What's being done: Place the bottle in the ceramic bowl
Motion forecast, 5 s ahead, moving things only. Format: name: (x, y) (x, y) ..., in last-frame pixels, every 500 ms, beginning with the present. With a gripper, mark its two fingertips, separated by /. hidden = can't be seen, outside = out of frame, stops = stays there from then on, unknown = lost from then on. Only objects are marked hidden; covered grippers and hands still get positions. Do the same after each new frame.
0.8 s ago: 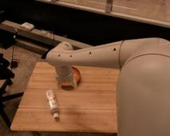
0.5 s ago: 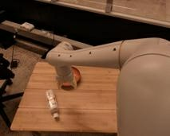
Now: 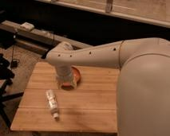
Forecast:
robot's right gripper: (60, 89)/(77, 88) (60, 89)/(77, 88) (60, 89)/(77, 88) (60, 90)/(76, 88) (50, 101)/(67, 95) (42, 107)/(59, 100) (42, 108)/(57, 100) (44, 105)/(59, 97) (44, 107)/(58, 99) (44, 109)/(57, 100) (47, 107)/(55, 101)

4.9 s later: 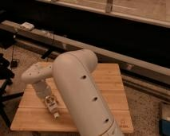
clear plastic bottle with white cap: (52, 104) (49, 101) (45, 98) (49, 84) (57, 75) (59, 74) (61, 73) (63, 73) (65, 73) stops
robot's right gripper: (46, 107)/(56, 101) (48, 101)/(50, 101) (44, 96)/(46, 95) (48, 85)/(50, 84) (57, 74)/(58, 74) (59, 72)/(60, 72) (60, 72)/(64, 71) (58, 73)/(73, 68) (59, 72)/(75, 67) stops

